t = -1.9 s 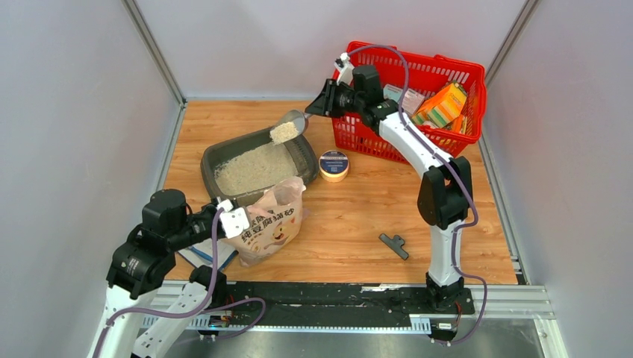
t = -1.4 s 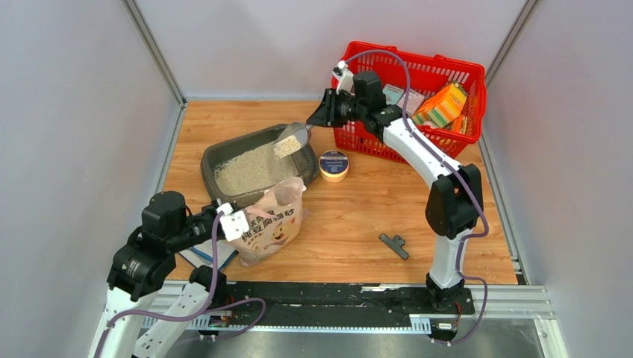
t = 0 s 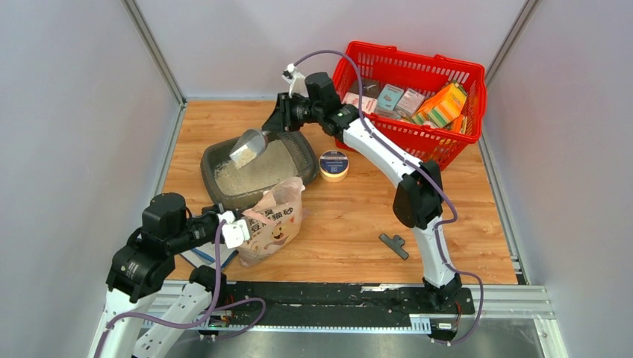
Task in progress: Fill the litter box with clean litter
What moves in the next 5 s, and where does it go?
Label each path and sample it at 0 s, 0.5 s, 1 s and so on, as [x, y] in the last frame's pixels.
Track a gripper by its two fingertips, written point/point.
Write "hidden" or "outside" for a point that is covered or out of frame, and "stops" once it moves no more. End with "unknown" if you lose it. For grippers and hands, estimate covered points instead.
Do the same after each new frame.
grey translucent scoop: [249, 147] [262, 144] [276, 140] [338, 175] [395, 206] [403, 211] [406, 212] [413, 211] stops
robot's left gripper: [248, 210]/[248, 210] [247, 211]/[247, 211] [249, 208]/[249, 208] [257, 203]/[257, 203] [263, 202]/[263, 202] [265, 200]/[265, 200] [266, 199]/[266, 199] [269, 202]/[269, 202] [268, 204]/[268, 204] [262, 206]/[262, 206] [268, 205]/[268, 205]
robot's right gripper: [265, 127]/[269, 126] [265, 129]/[268, 127] [284, 130]/[287, 125] [362, 128]/[367, 125] [412, 197]/[417, 198] [421, 200]/[425, 202] [434, 194]/[447, 204] [433, 179]/[454, 179] [345, 180]/[358, 166] [302, 201]/[313, 185] [310, 192]/[310, 192]

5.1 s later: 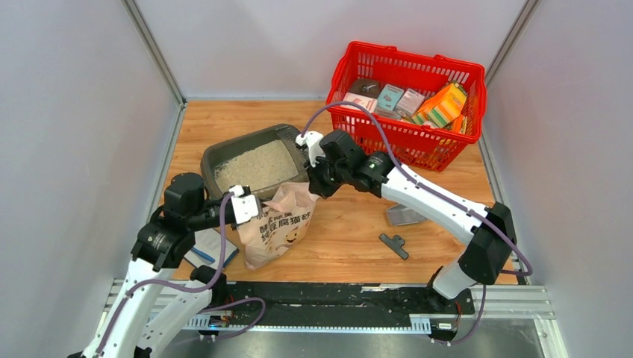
pink cat litter bag: [274, 225] [289, 219] [303, 215] [302, 214] [302, 213] [302, 213] stops
robot's left gripper: [272, 202]/[272, 202] [291, 190]/[291, 190] [291, 192]/[291, 192] [289, 190]/[289, 190] [289, 189]/[289, 189] [289, 189]/[289, 189] [280, 164]/[283, 175] [277, 129]/[277, 129] [291, 159]/[291, 159] [307, 172]/[307, 172] [326, 170]/[326, 170]
robot's right gripper: [311, 190]/[311, 190] [339, 188]/[339, 188] [361, 207]/[370, 188] [343, 206]/[349, 186] [332, 209]/[336, 192] [327, 203]/[329, 195] [328, 197]/[328, 197] [328, 195]/[328, 195] stops

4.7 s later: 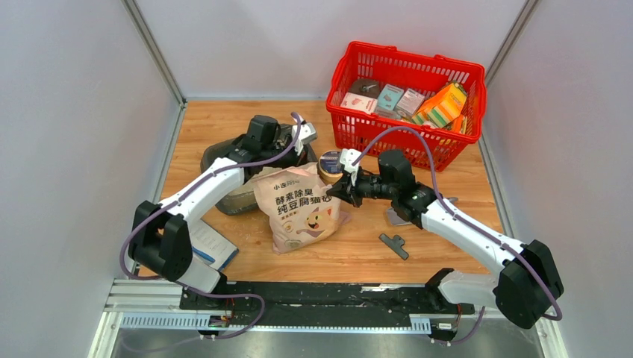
robot's left gripper: [315, 171]/[315, 171] [329, 170]/[329, 170] [335, 176]/[335, 176] [335, 180]/[335, 180] [334, 181]/[334, 181] [328, 185]/[328, 185] [323, 179]/[323, 179] [323, 167]/[323, 167] [336, 168]/[336, 168] stops
robot's right gripper: [326, 192]/[326, 192] [327, 190]/[327, 190] [327, 189]/[327, 189] [328, 192]/[330, 185] [331, 194]/[333, 183] [331, 190]/[336, 176] [330, 189]/[334, 179] [330, 185]/[330, 184] [331, 186]/[334, 181] [333, 187]/[340, 172] [329, 182]/[335, 169]

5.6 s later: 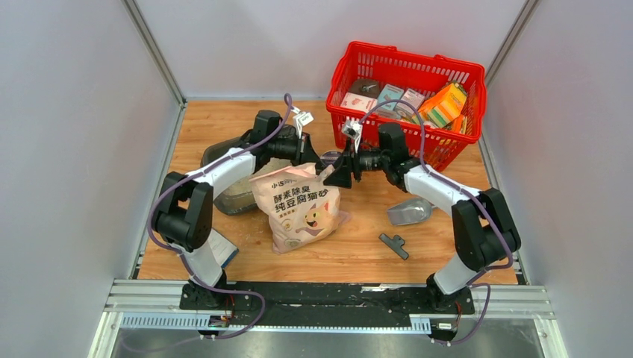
pink cat litter bag: [298, 207] [300, 206] [300, 205] [300, 205] [301, 205] [303, 205] [307, 204] [317, 199] stops
robot's left gripper: [327, 168]/[327, 168] [319, 167]/[319, 167] [299, 160]/[299, 160] [289, 160]/[289, 160] [265, 178]/[267, 180] [254, 201]/[260, 214] [285, 189]/[288, 192] [294, 187]/[294, 187] [297, 183]/[299, 182] [302, 182]/[303, 183] [302, 185]/[302, 185]
robot's right gripper: [323, 182]/[326, 172] [321, 182]/[322, 177] [320, 186]/[320, 178] [321, 187]/[321, 182] [322, 189]/[322, 186] [323, 187]/[323, 187] [326, 187]/[326, 187] [337, 188]/[337, 188] [340, 188]/[340, 188] [336, 191]/[339, 190] [332, 185]/[332, 185]

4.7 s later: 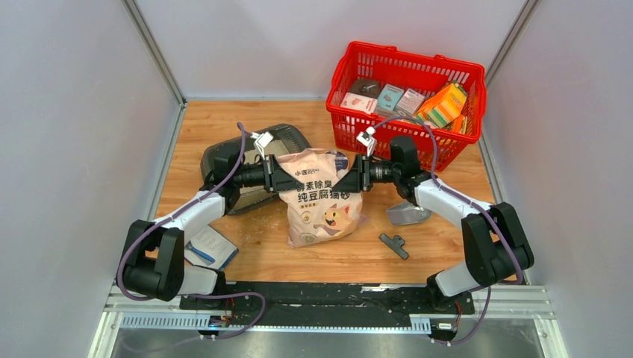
robot's left gripper: [302, 185]/[302, 185] [301, 186]/[301, 186] [297, 193]/[297, 193] [296, 197]/[297, 195] [265, 165]/[274, 174] [312, 188]/[308, 210] [315, 189]/[311, 209] [317, 201]/[316, 206] [317, 206]/[317, 207] [311, 187]/[315, 205] [276, 184]/[290, 189]
robot's right gripper: [332, 189]/[335, 188] [332, 187]/[332, 187] [335, 194]/[335, 194] [336, 191]/[336, 191] [336, 190]/[336, 190] [336, 190]/[336, 190] [336, 190]/[336, 190] [336, 191]/[336, 191] [354, 164]/[358, 160] [348, 192]/[356, 182] [344, 187]/[352, 182]

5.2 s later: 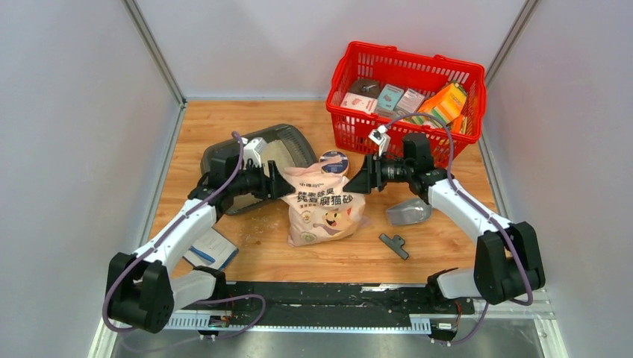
robot's left gripper: [282, 187]/[295, 189] [297, 183]/[302, 184] [296, 188]/[296, 188] [295, 192]/[295, 192] [295, 198]/[295, 198] [297, 190]/[297, 190] [298, 183]/[299, 179] [298, 194]/[299, 191] [283, 150]/[291, 159] [330, 185]/[328, 204] [336, 190]/[334, 208]

